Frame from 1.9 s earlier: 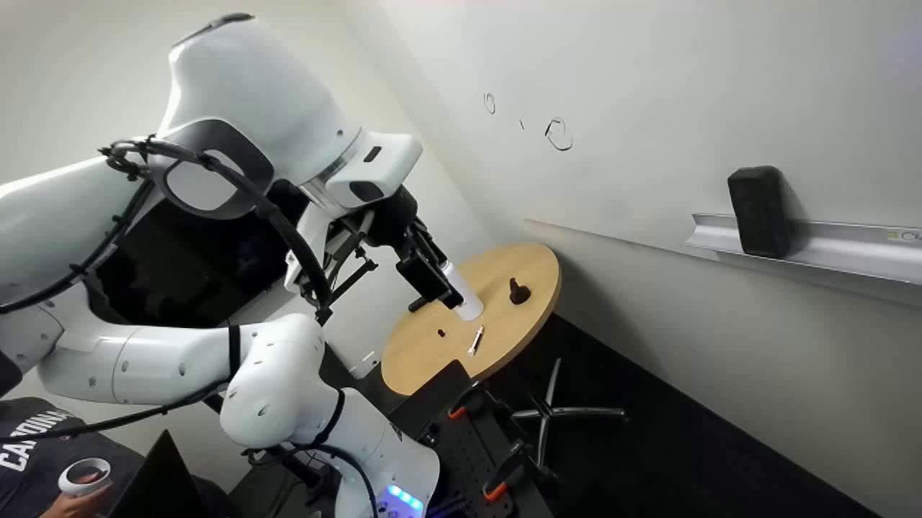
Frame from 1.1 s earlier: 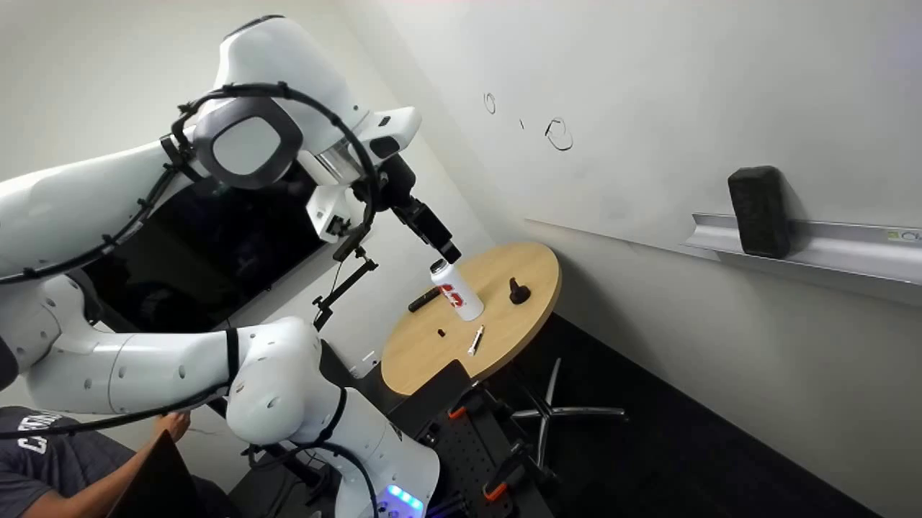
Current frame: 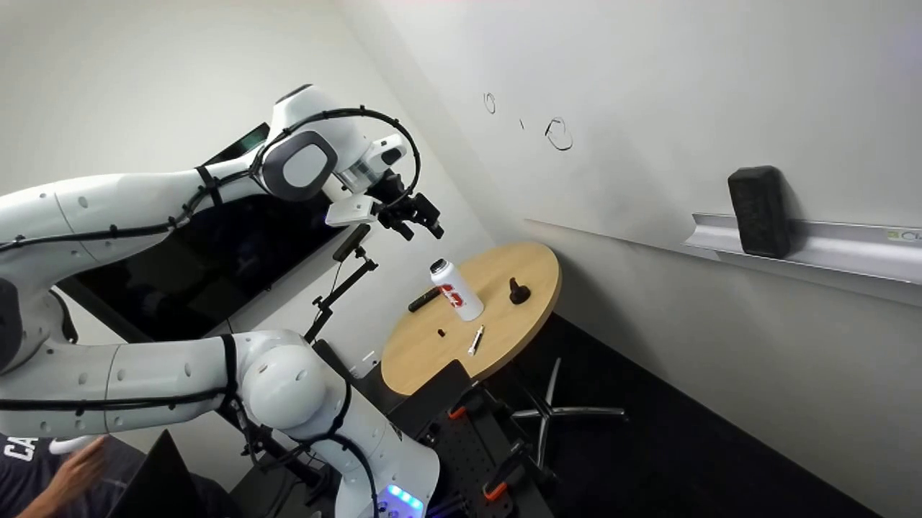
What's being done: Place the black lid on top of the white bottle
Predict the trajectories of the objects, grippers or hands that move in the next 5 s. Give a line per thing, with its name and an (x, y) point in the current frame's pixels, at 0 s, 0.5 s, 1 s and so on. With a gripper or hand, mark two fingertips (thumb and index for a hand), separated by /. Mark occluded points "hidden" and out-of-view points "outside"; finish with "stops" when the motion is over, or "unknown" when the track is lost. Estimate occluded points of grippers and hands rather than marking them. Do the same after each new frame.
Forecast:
black bottle lid: (519, 292) (519, 292) (519, 292) (519, 292) (519, 292) (519, 292) (519, 292) (518, 292) (518, 292) (515, 284) (498, 270)
operator's hand: (75, 448)/(108, 437) (130, 442)/(159, 430) (186, 436)/(210, 423) (141, 449)/(168, 440) (95, 462)/(127, 457) (114, 459)/(143, 452) (122, 460)/(149, 455) (124, 463)/(149, 458) (118, 460)/(145, 455) (79, 441)/(109, 435) (28, 417)/(61, 409)
gripper: (441, 235)/(413, 237) (465, 231)/(439, 241) (489, 245)/(463, 257) (506, 262)/(481, 273) (506, 261)/(481, 271) (510, 264)/(486, 275) (517, 269)/(494, 281) (521, 275)/(498, 286) (519, 281)/(505, 287) (515, 280)/(510, 283) (500, 252)/(495, 256)

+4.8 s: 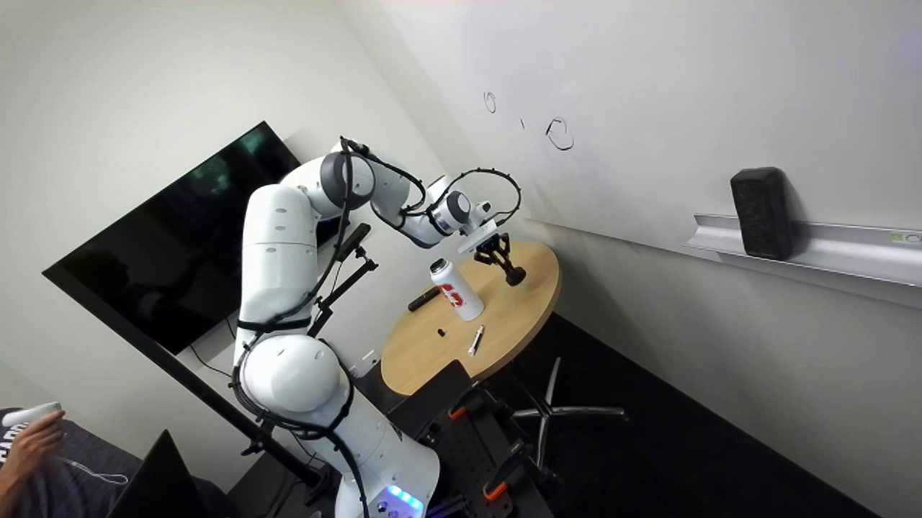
black bottle lid: (513, 273) (476, 265) (439, 256) (430, 254) (425, 252) (426, 254) (428, 256) stops
operator's hand: (32, 419)/(65, 411) (24, 413)/(56, 404) (15, 408)/(47, 397) (31, 427)/(61, 418) (50, 450)/(78, 443) (58, 461)/(85, 455) (60, 466)/(87, 461) (58, 470)/(85, 465) (56, 473)/(83, 467) (55, 472)/(82, 466) (27, 472)/(50, 468)
gripper: (510, 265)/(506, 268) (477, 244)/(472, 248) (433, 244)/(428, 248) (425, 249)/(421, 253) (421, 244)/(418, 248) (418, 246)/(414, 250) (423, 249)/(419, 253) (424, 248)/(421, 251) (426, 248)/(423, 252) (427, 251)/(423, 255) (430, 243)/(416, 257)

